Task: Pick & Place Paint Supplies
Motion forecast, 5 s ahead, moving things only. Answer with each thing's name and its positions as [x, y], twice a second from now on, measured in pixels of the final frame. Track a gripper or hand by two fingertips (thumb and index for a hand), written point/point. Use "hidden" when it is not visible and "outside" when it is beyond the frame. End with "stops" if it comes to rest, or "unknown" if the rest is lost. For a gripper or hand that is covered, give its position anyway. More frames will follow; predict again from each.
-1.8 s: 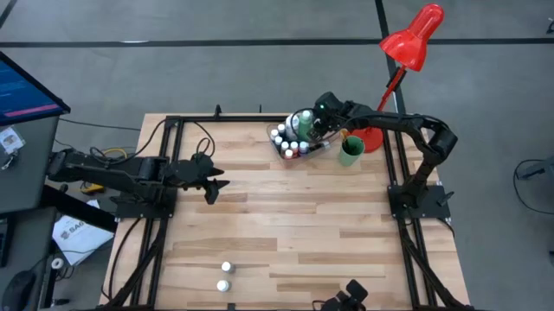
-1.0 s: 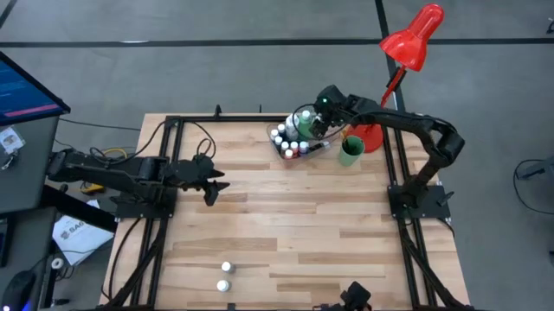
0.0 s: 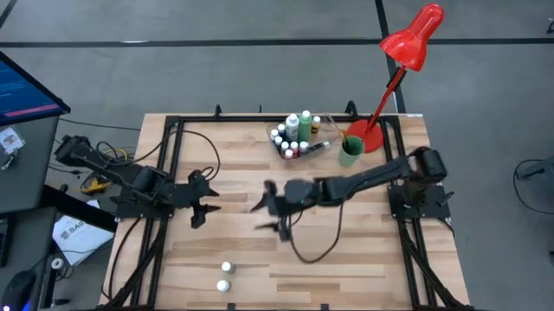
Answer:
small green paint bottle with white cap: [229, 268] [229, 268] [229, 267] [228, 265] [230, 254] [237, 230] [264, 191] [308, 136] stops
robot's left gripper: [219, 196]/[221, 207] [219, 195]/[221, 207] [220, 195]/[221, 207] [220, 195]/[221, 207] [220, 194]/[221, 206] [220, 194]/[221, 206] [220, 194]/[221, 206] [220, 184]/[223, 195] stops
robot's right gripper: [256, 224]/[253, 208] [227, 261]/[222, 245] [222, 272]/[217, 257] [227, 270]/[222, 259] [226, 269]/[223, 260] [221, 252]/[220, 244] [261, 199]/[260, 191] [303, 137]/[307, 132] [307, 133]/[312, 129] [304, 136]/[309, 132] [302, 136]/[307, 132]

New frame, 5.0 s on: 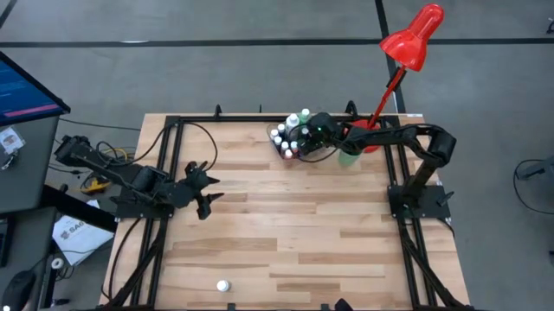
small dark paint bottle with white cap: [224, 286] [224, 286] [224, 286] [224, 286] [224, 285] [224, 285] [224, 284] [223, 272] [232, 240] [267, 174] [307, 129]
robot's left gripper: [220, 181]/[224, 193] [220, 181]/[224, 193] [220, 181]/[224, 193] [220, 181]/[224, 193] [220, 181]/[224, 193] [220, 181]/[224, 193] [211, 168]/[215, 178] [211, 181]/[211, 192] [215, 188]/[215, 199] [218, 185]/[217, 197] [218, 165]/[219, 176]
robot's right gripper: [302, 136]/[307, 132] [303, 138]/[312, 131] [296, 148]/[302, 138] [260, 234]/[258, 219] [225, 281]/[219, 264] [219, 300]/[212, 284] [222, 292]/[217, 278] [223, 289]/[220, 281] [226, 253]/[222, 244] [264, 175]/[262, 166] [298, 132]/[300, 125]

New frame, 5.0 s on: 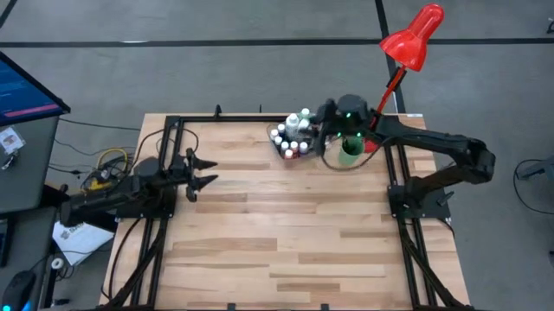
small dark paint bottle with white cap: [307, 129] [318, 123] [321, 127] [317, 131] [313, 135] stops
robot's right gripper: [298, 132]/[300, 125] [314, 119]/[317, 114] [317, 125]/[320, 121] [310, 133]/[313, 129] [309, 135]/[313, 130] [310, 133]/[316, 126] [323, 131]/[324, 123] [340, 150]/[340, 150] [350, 159]/[350, 159] [357, 155]/[357, 155] [351, 156]/[351, 156]

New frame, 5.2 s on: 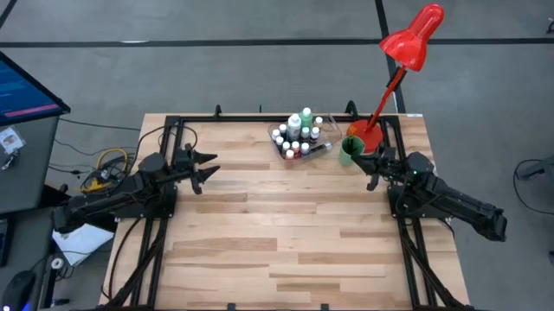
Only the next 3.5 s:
human hand: outside outside outside [9, 309]/[24, 289] [14, 285]/[32, 279] [13, 281]/[31, 278] stops
robot's left gripper: [218, 156]/[221, 166] [218, 156]/[221, 166] [218, 157]/[220, 167] [214, 165]/[214, 176] stops

